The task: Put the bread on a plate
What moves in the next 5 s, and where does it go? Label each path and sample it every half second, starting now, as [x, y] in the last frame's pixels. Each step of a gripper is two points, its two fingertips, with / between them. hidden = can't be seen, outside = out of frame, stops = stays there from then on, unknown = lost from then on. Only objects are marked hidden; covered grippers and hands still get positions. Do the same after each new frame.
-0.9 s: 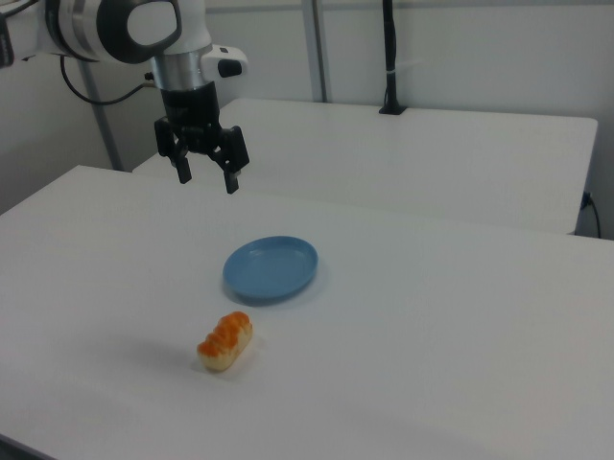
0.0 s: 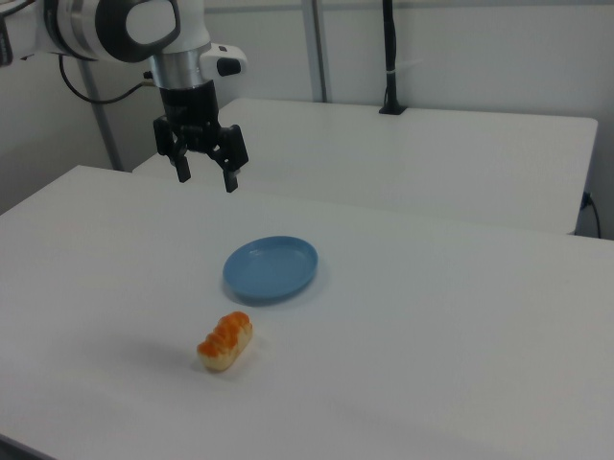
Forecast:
orange-topped bread roll: [225, 341] [225, 341] [225, 341] [225, 341] [225, 341] [225, 341] [225, 341] [225, 342] [225, 342] [236, 297] [249, 273]
gripper: [233, 190]/[191, 182] [232, 191]/[190, 182] [232, 191]/[190, 182] [231, 220]/[189, 211] [244, 269]/[203, 263] [246, 311]/[205, 306] [243, 330]/[202, 325] [246, 340]/[206, 335] [238, 345]/[221, 344] [250, 305]/[238, 304] [254, 264]/[240, 264]

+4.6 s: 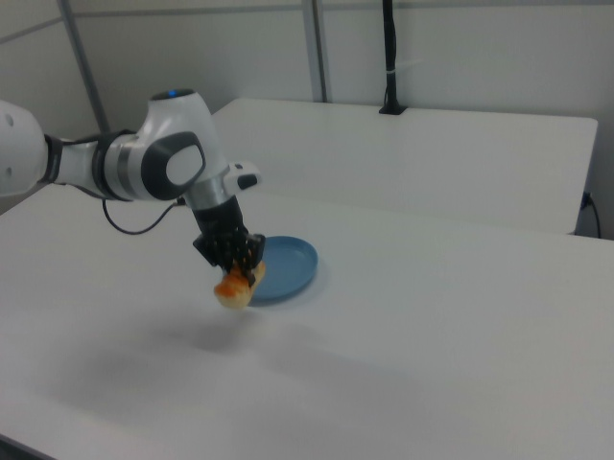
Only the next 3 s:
orange-topped bread roll: [240, 282] [252, 270] [265, 258] [269, 263] stops
gripper: [253, 287]/[240, 286] [260, 252]/[245, 251] [278, 255]/[264, 254] [284, 261]/[260, 259] [287, 245]/[253, 241] [266, 196]/[230, 192] [230, 185]/[192, 179]

